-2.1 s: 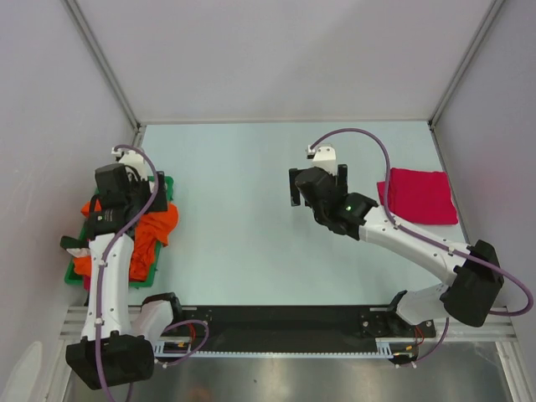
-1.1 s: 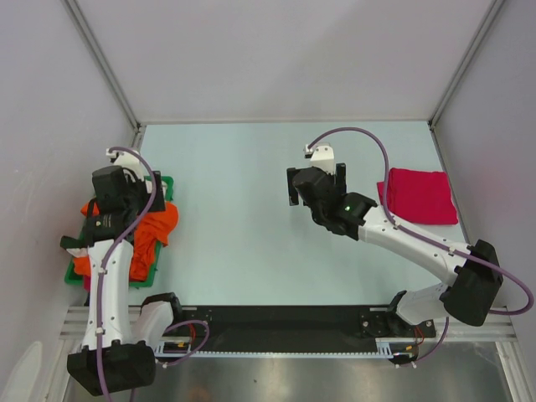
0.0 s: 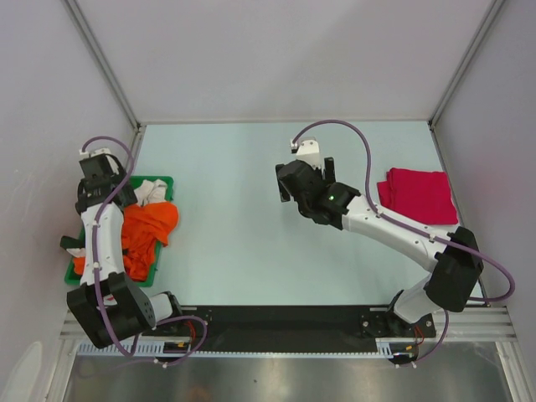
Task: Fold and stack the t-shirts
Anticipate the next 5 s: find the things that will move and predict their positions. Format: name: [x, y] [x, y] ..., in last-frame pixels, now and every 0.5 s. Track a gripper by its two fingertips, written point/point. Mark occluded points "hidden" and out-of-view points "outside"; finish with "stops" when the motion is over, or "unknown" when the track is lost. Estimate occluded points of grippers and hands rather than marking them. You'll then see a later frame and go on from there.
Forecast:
orange t-shirt: [134, 234] [134, 234] [134, 234] [134, 231] [149, 210] [189, 185] [222, 194] [230, 201] stops
robot's left gripper: [106, 206]/[126, 199] [106, 208]/[124, 202] [103, 215]/[124, 207] [121, 218]/[121, 218] [113, 131]/[113, 131] [199, 121]/[199, 121] [224, 129]/[224, 129] [256, 143]/[256, 143] stops
robot's right gripper: [291, 184]/[322, 180] [290, 185]/[321, 180] [290, 185]/[322, 181] [295, 187]/[326, 184] [295, 186]/[325, 183] [295, 182]/[328, 179] [272, 204]/[304, 196] [245, 219]/[272, 206] [228, 215]/[254, 201] [227, 218]/[251, 206] [239, 210]/[254, 203]

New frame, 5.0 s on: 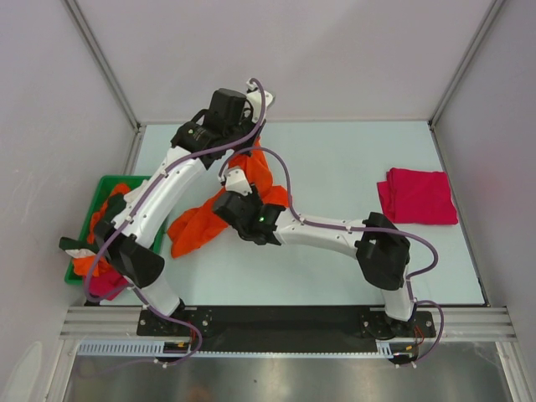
orange t-shirt: [233, 203] [233, 203] [233, 211] [265, 214] [279, 218] [279, 221] [279, 221] [281, 220] [284, 217] [273, 154] [277, 168]
robot's left gripper: [254, 142]/[254, 142] [254, 143]/[254, 143] [237, 137]/[262, 152] [208, 149]/[235, 159] [198, 181]/[225, 190] [224, 213]/[242, 225] [241, 231]/[256, 244] [246, 244]/[252, 248] [243, 232]/[243, 232] [162, 106]/[162, 106] [178, 141]/[178, 141]
robot's right gripper: [239, 210]/[254, 203] [247, 208]/[251, 206] [266, 208]/[266, 208] [351, 160]/[351, 160] [361, 170]/[361, 170] [353, 171]/[353, 171] [352, 174]/[352, 174] [352, 179]/[352, 179] [357, 177]/[357, 177] [404, 124]/[404, 124] [400, 133]/[400, 133]

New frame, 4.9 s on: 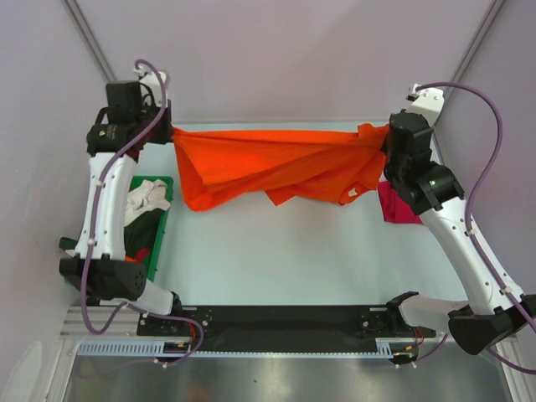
orange t-shirt: [276, 163] [278, 186] [283, 195] stops
robot's left gripper: [171, 130]/[171, 130] [188, 159]/[190, 159] [196, 165]/[211, 167] [229, 207]/[239, 212] [233, 217]/[241, 221] [235, 206]/[243, 210] [237, 208]/[243, 210] [235, 200]/[239, 202] [232, 206]/[240, 209] [233, 210]/[241, 213] [232, 216]/[240, 219]
robot's right gripper: [402, 131]/[402, 131] [387, 154]/[387, 154] [376, 154]/[376, 154] [371, 157]/[371, 157] [371, 159]/[371, 159] [371, 162]/[371, 162] [371, 164]/[371, 164] [368, 165]/[368, 165] [366, 168]/[366, 168] stops

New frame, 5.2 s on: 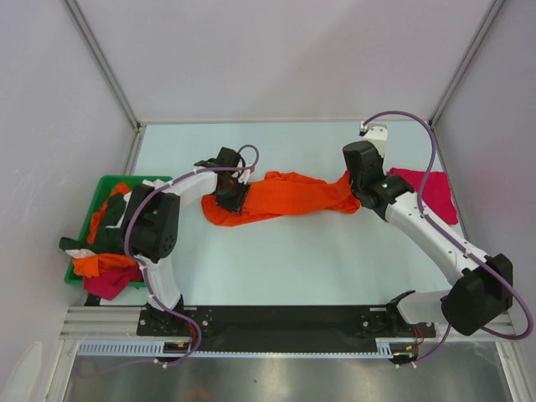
orange t-shirt: [282, 198] [282, 198] [280, 195] [275, 187] [270, 173] [276, 143] [283, 111] [277, 148] [272, 190] [278, 207] [285, 208]
robot's left gripper: [232, 211]/[241, 214] [233, 206]/[241, 209] [235, 208]/[235, 208] [210, 155]/[210, 155] [171, 144]/[171, 144] [173, 131]/[173, 131] [176, 65]/[176, 65] [167, 111]/[167, 111] [141, 132]/[141, 132] [190, 172]/[190, 172] [198, 160]/[198, 160]
robot's right gripper: [365, 170]/[365, 170] [365, 170]/[365, 170] [365, 170]/[365, 170] [375, 157]/[375, 157] [404, 138]/[404, 138] [398, 115]/[398, 115] [390, 65]/[390, 65] [376, 108]/[376, 108] [413, 105]/[413, 105] [371, 127]/[371, 127] [352, 134]/[352, 134]

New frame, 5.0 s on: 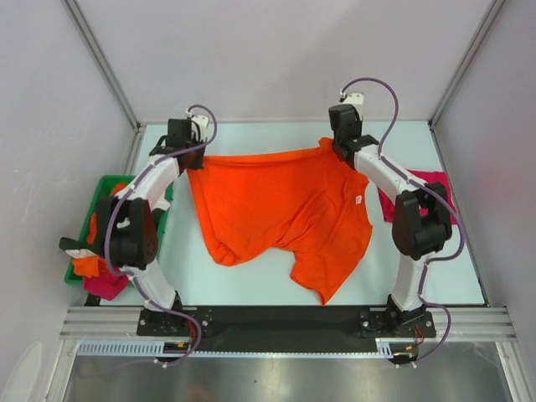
orange t-shirt: [285, 209] [287, 196] stops
robot's left gripper: [198, 162]/[198, 162] [201, 136]/[209, 137] [187, 142]/[211, 145] [193, 190]/[214, 194] [209, 206]/[225, 209] [214, 213]/[229, 217] [209, 205]/[222, 208] [207, 210]/[219, 212] [219, 211]/[231, 214] [231, 218]/[231, 218] [248, 223]/[249, 224]
robot's right gripper: [352, 136]/[352, 136] [350, 123]/[352, 123] [335, 126]/[361, 130] [318, 180]/[328, 180] [318, 206]/[327, 206] [322, 212]/[330, 212] [320, 213]/[328, 213] [318, 213]/[326, 214] [316, 215]/[323, 215] [318, 219]/[325, 219] [316, 220]/[323, 220]

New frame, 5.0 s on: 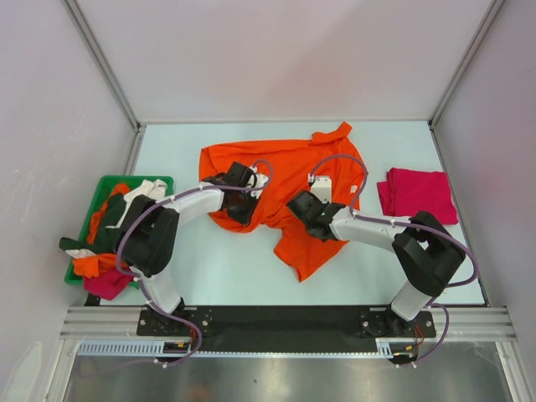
orange t-shirt: [289, 194] [289, 194] [289, 194] [289, 194] [289, 194] [289, 194] [289, 194] [289, 194] [289, 194] [289, 191] [286, 171]
robot's left gripper: [247, 223]/[249, 224] [234, 210]/[245, 216] [231, 214]/[239, 217] [233, 221]/[242, 224] [237, 225]/[237, 225] [234, 218]/[234, 218] [233, 218]/[233, 218] [233, 218]/[233, 218] [233, 218]/[233, 218] [230, 216]/[230, 216] [190, 155]/[190, 155]
robot's right gripper: [316, 220]/[323, 220] [312, 224]/[319, 224] [312, 223]/[318, 223] [311, 224]/[318, 223] [311, 223]/[318, 223] [312, 223]/[323, 223] [296, 260]/[308, 259] [293, 274]/[305, 272] [306, 274]/[313, 274] [310, 260]/[310, 260] [379, 169]/[379, 169]

